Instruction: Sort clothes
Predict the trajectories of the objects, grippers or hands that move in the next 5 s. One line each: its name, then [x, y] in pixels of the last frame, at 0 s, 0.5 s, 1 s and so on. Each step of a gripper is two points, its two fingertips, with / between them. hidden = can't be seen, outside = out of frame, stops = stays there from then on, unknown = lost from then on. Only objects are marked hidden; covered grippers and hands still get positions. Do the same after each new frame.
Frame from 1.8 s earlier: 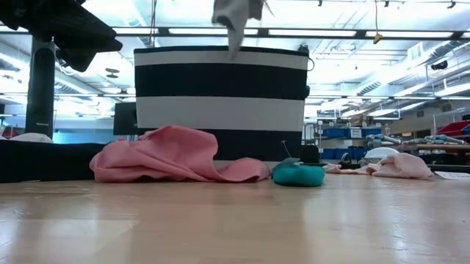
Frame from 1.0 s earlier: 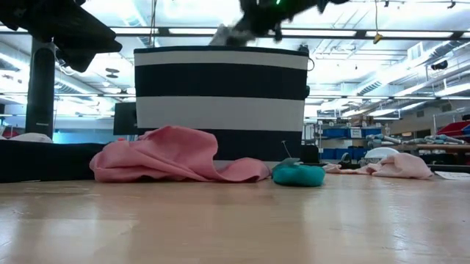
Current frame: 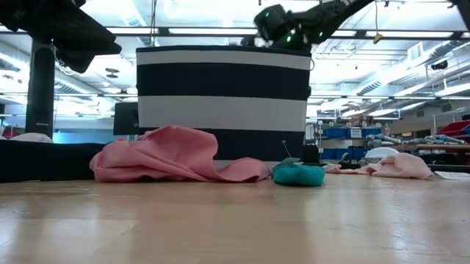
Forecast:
coral pink garment: [175, 158] [175, 158] [175, 158] [175, 158] [175, 158] [175, 158] [174, 158] [170, 158] [167, 148] [204, 95] [231, 37]
robot's right gripper: [225, 90]/[229, 93] [245, 49]/[251, 56] [269, 0]/[272, 11] outside/[278, 12] [249, 43]/[250, 55] [207, 92]/[212, 100] [189, 134]/[200, 139] [180, 178]/[191, 178] [173, 141]/[174, 141] [205, 36]/[205, 36] outside

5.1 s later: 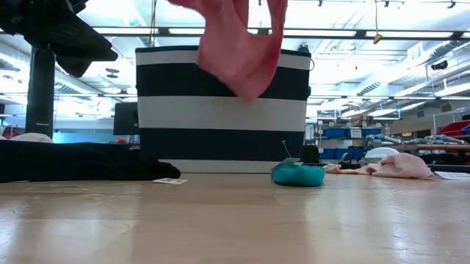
coral pink garment: [235, 26] [239, 4] [256, 11] [222, 51] hidden hidden hidden hidden hidden hidden hidden
robot's left gripper: [119, 56]/[114, 46] [120, 56]/[114, 46] [121, 56]/[116, 47] [121, 56]/[116, 47] [121, 56]/[116, 48] [121, 57]/[116, 48] [121, 57]/[116, 48] [121, 55]/[116, 45] [124, 39]/[119, 27] [126, 41]/[121, 29] [123, 59]/[119, 49]
robot's right gripper: outside outside outside [223, 19]/[223, 19] [209, 89]/[209, 89] [209, 101]/[212, 103] [219, 65]/[227, 71] [247, 21]/[251, 29] outside/[276, 5] [294, 9]/[295, 20] [312, 66]/[312, 78]

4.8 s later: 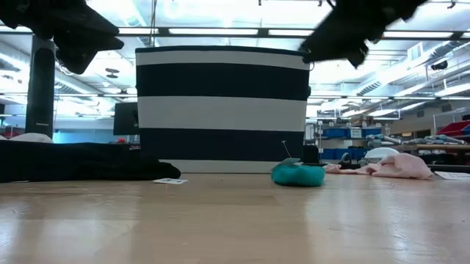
black garment with tag: [79, 162] [79, 162] [79, 164] [82, 166] [116, 143] [153, 106] [189, 68] [226, 31] hidden hidden hidden
robot's left gripper: [125, 43]/[121, 32] [114, 105]/[113, 99] [86, 160]/[85, 160] [91, 173]/[91, 173] [124, 117]/[124, 117] [178, 11]/[178, 11] outside [222, 30]/[222, 30] [245, 97]/[245, 97] [251, 111]/[253, 110] [245, 82]/[249, 79]
robot's right gripper: [304, 49]/[304, 62] [309, 61]/[309, 74] [308, 60]/[309, 72] [306, 41]/[305, 53] [323, 96]/[323, 102] [328, 114]/[328, 118] [325, 108]/[325, 113] stops

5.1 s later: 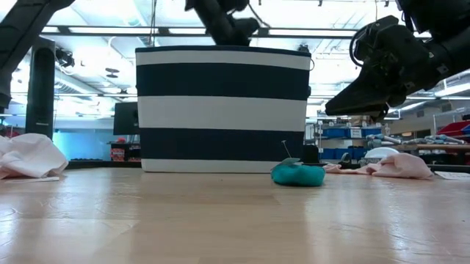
robot's left gripper: [245, 75]/[249, 73] [227, 21]/[230, 17] [173, 11]/[175, 7] [105, 60]/[109, 57] [66, 109]/[69, 108] [66, 113]/[71, 112] [58, 114]/[68, 113] [60, 123]/[71, 125] [49, 131]/[41, 131] [28, 164]/[15, 167] [26, 171]/[26, 171]

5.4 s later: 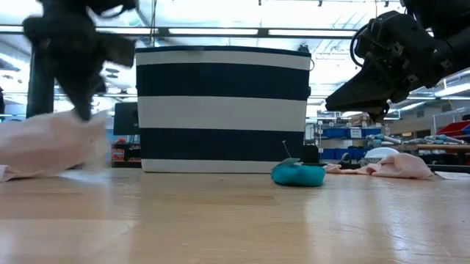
pale pink garment: [48, 145] [153, 103] [216, 56] [238, 36] [234, 39] [231, 55] hidden hidden hidden hidden hidden
robot's left gripper: [92, 121]/[92, 121] [165, 22]/[165, 22] outside outside outside [239, 15]/[239, 15] [245, 48]/[245, 48] [236, 89]/[236, 89] [223, 123]/[223, 123] [223, 124]/[229, 122] [224, 84]/[229, 79]

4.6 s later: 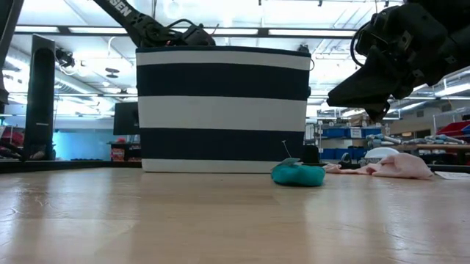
teal garment: [298, 175] [298, 175] [298, 175] [298, 175] [298, 175] [298, 175] [296, 174] [295, 174] [292, 173] [287, 155] [265, 101]
robot's left gripper: [227, 120]/[233, 116] [221, 74]/[225, 69] [203, 36]/[206, 29] [173, 24]/[171, 15] [146, 69]/[142, 62] [136, 95]/[131, 90] [129, 94]/[123, 89] [121, 87]/[114, 82] [118, 73]/[110, 67] [120, 73]/[114, 68] [122, 64]/[116, 58]
robot's right gripper: [329, 97]/[328, 103] [330, 99]/[328, 105] [331, 102]/[330, 107] [332, 105]/[331, 110] [328, 106]/[328, 111] [318, 130]/[320, 136] [295, 154]/[300, 157] [286, 179]/[291, 178] [285, 179]/[285, 179] [277, 138]/[277, 138] [254, 80]/[254, 80]

